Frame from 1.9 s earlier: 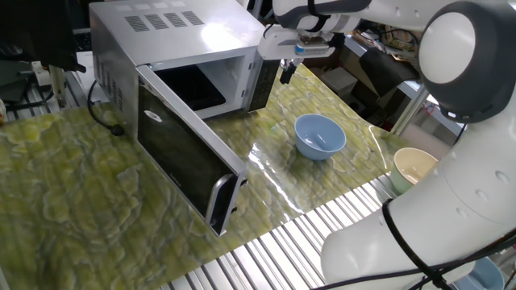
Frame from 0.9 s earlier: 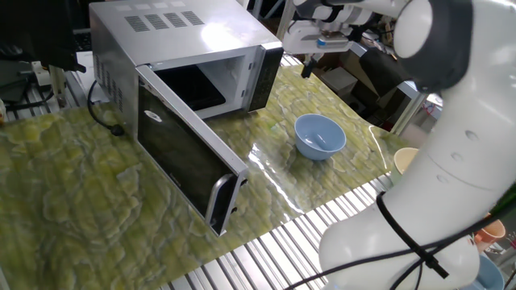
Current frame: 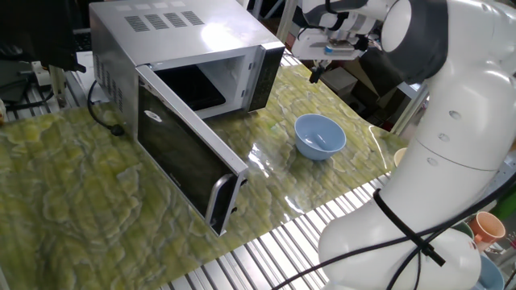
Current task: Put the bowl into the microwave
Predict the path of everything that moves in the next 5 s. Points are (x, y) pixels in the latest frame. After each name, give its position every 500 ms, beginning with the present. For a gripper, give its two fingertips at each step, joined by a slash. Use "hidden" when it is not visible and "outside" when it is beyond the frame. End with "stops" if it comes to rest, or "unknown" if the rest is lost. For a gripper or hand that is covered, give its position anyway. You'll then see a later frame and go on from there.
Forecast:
gripper: (312, 83)/(312, 83) (314, 83)/(314, 83) (318, 95)/(318, 95) (321, 104)/(321, 104) (322, 104)/(322, 104) (326, 111)/(326, 111) (329, 113)/(329, 113) (331, 115)/(331, 115) (335, 118)/(335, 118) (338, 122)/(338, 122) (342, 128)/(342, 128)

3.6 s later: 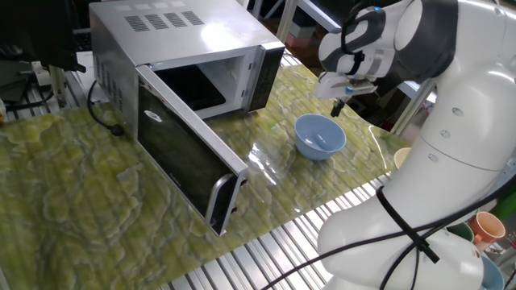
gripper: (332, 116)/(332, 116) (336, 118)/(336, 118) (338, 124)/(338, 124) (342, 128)/(342, 128) (342, 128)/(342, 128) (342, 128)/(342, 128) (341, 128)/(341, 128) (355, 126)/(334, 127) (349, 130)/(328, 130) (346, 132)/(326, 132) (344, 135)/(323, 135)

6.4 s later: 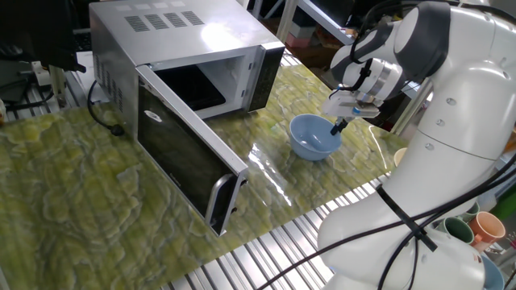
light blue bowl: (315, 137) (315, 137) (315, 136) (313, 134) (311, 129) (307, 123) (305, 122) (302, 123) (300, 123) (293, 125) (284, 128)
gripper: (343, 135)/(323, 135) (343, 135)/(323, 135) (333, 134)/(333, 134) (334, 127)/(334, 127) (333, 125)/(333, 125) (330, 121)/(330, 120) (329, 118)/(328, 118) (329, 118)/(329, 118) (324, 119)/(323, 118) (316, 121)/(315, 121) (311, 124)/(310, 124)

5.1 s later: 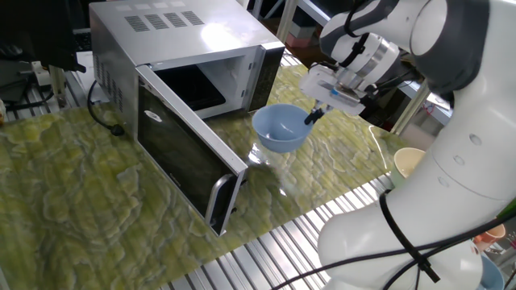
light blue bowl: (282, 128) (278, 129) (273, 130) (266, 127) (253, 119) (248, 119) (246, 121) (243, 118) (237, 113) (232, 110) (227, 106)
gripper: (307, 125)/(306, 125) (299, 126)/(299, 125) (298, 124)/(297, 124) (288, 124)/(287, 124) (276, 119)/(275, 119) (272, 119)/(271, 118) (273, 120)/(272, 119) (269, 119)/(268, 118) (264, 115)/(263, 114) (255, 115)/(254, 114) (252, 109)/(251, 108)

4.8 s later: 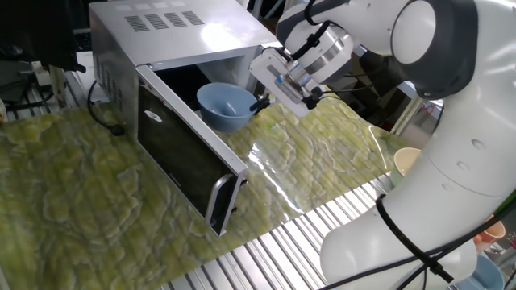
light blue bowl: (227, 107) (227, 103) (222, 103) (221, 104) (220, 104) (219, 103) (218, 101) (217, 101) (216, 100) (213, 96) (210, 92)
gripper: (252, 111)/(251, 111) (250, 109)/(249, 108) (245, 109)/(245, 109) (245, 110)/(244, 109) (245, 111)/(244, 110) (244, 112)/(243, 111) (241, 111)/(240, 110) (240, 112)/(240, 111) (235, 112)/(235, 111) (231, 112)/(230, 111) (229, 110)/(229, 109)

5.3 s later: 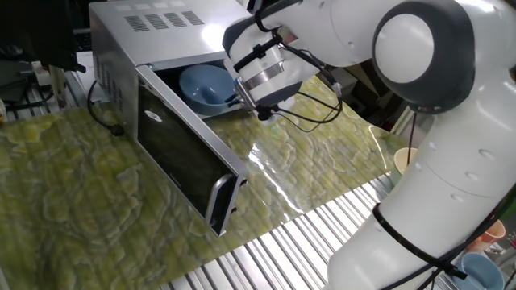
light blue bowl: (208, 89) (204, 89) (202, 86) (199, 83) (198, 84) (195, 85) (194, 85) stops
gripper: (228, 104)/(227, 103) (224, 104)/(223, 103) (222, 103)/(222, 103) (217, 96)/(217, 95) (216, 98)/(216, 97) (212, 98)/(211, 97) stops

